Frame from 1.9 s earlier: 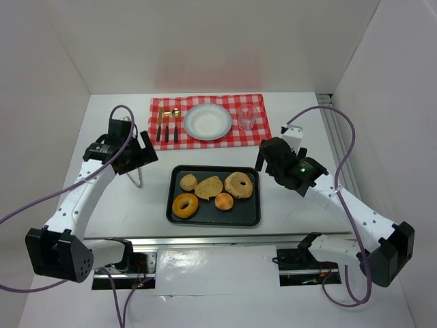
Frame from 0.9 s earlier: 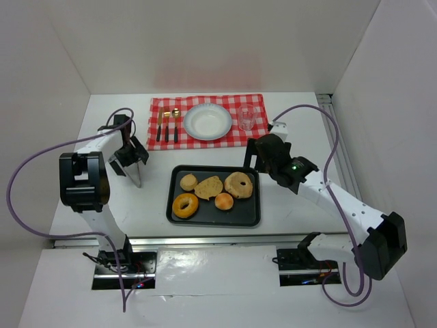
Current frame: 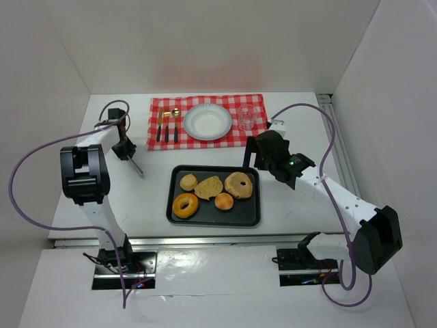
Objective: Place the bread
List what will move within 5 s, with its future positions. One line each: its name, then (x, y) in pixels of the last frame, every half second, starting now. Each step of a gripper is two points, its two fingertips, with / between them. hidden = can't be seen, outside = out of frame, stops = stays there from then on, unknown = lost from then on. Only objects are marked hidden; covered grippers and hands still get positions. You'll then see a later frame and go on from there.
metal tongs: (127, 155) (146, 140) (192, 185) (202, 189) (210, 190) (208, 179) (186, 143) (183, 123) (189, 123) (181, 129) (167, 187)
pale tan bagel: (239, 185) (239, 185) (239, 185) (239, 185) (240, 185) (233, 173) (209, 132) (200, 114) (203, 119) stops
robot's left gripper: (127, 158)/(130, 156) (148, 145)/(152, 144) (189, 190)/(198, 192) (197, 195)/(212, 198) (206, 192)/(222, 195) (215, 192)/(219, 193) (188, 148)/(194, 148) (186, 128)/(190, 127) (184, 128)/(197, 124) (172, 128)/(185, 125) (157, 197)/(171, 197)
robot's right gripper: (246, 158)/(270, 160) (249, 154)/(273, 157) (263, 151)/(289, 156) (266, 152)/(292, 157) (266, 152)/(292, 157) (266, 152)/(292, 157) (266, 152)/(292, 157) (266, 152)/(292, 157) (266, 152)/(291, 158) stops

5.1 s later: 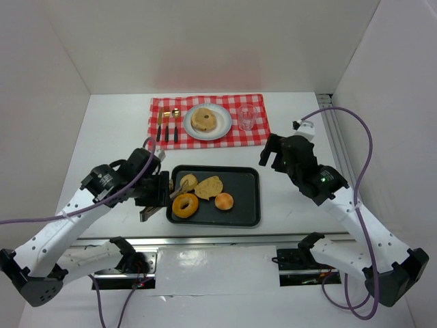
metal tongs: (164, 200) (163, 210) (163, 212) (163, 212) (163, 213) (166, 204) (173, 180) (197, 130) (204, 119) (198, 119) (157, 123)
orange glazed bagel: (185, 205) (185, 204) (184, 204) (184, 204) (185, 203) (190, 191) (199, 165) (211, 119) (216, 111) (217, 114) (217, 115)
robot's left gripper: (156, 203)/(170, 203) (152, 219)/(166, 219) (157, 218)/(169, 218) (157, 215)/(169, 215) (159, 219)/(169, 219) (161, 211)/(169, 211) (171, 182)/(178, 182) (197, 125)/(203, 125) (202, 130)/(210, 129) (199, 123)/(208, 122) (156, 128)/(165, 126)

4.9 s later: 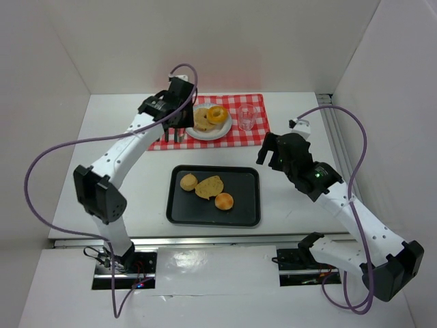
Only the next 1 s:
metal tongs: (183, 120) (142, 137) (135, 152)
robot's left gripper: (179, 123)/(188, 122) (128, 153)/(137, 149) (124, 151)/(142, 141)

